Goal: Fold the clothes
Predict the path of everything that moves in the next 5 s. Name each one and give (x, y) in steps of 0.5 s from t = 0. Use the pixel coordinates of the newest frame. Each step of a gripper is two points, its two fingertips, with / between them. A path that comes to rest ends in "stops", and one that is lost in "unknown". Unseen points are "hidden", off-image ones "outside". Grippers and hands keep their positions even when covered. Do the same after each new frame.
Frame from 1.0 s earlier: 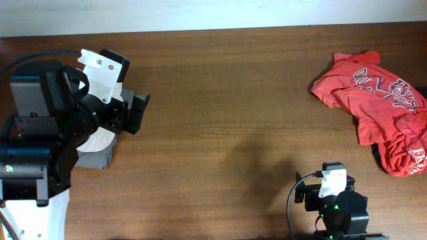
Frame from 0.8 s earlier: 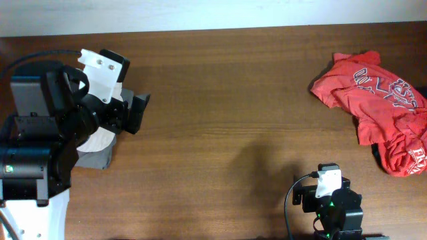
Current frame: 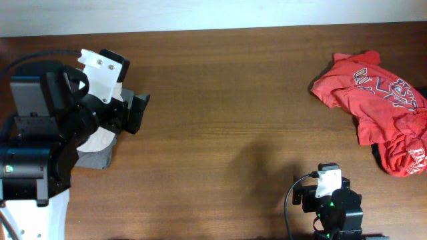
robot's left gripper: (111, 78)/(153, 97) (111, 78)/(153, 97) (107, 86)/(150, 106) (110, 116)/(152, 132) (121, 146)/(158, 159) (126, 153)/(160, 166) stops

